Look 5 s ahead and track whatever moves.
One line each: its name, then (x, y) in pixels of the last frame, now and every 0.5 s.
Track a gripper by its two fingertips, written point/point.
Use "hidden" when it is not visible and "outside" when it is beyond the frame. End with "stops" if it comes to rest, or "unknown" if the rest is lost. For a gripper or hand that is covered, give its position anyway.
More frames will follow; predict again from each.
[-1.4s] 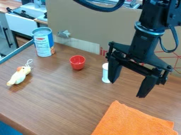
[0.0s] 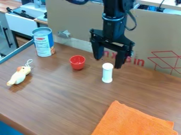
white shaker: (107, 73) (107, 73) (107, 73) (107, 73) (107, 73) (107, 73) (107, 72) (85, 81) (51, 93) (42, 96) (42, 100)
robot gripper: (98, 59)/(117, 68) (96, 61)/(114, 69) (95, 65)/(111, 72) (97, 67)/(111, 73) (99, 69)/(112, 73) (101, 70)/(112, 74) (100, 70)/(111, 73) (76, 78)/(91, 82) (42, 90)/(57, 95) (32, 94)/(47, 99) (30, 98)/(48, 102)

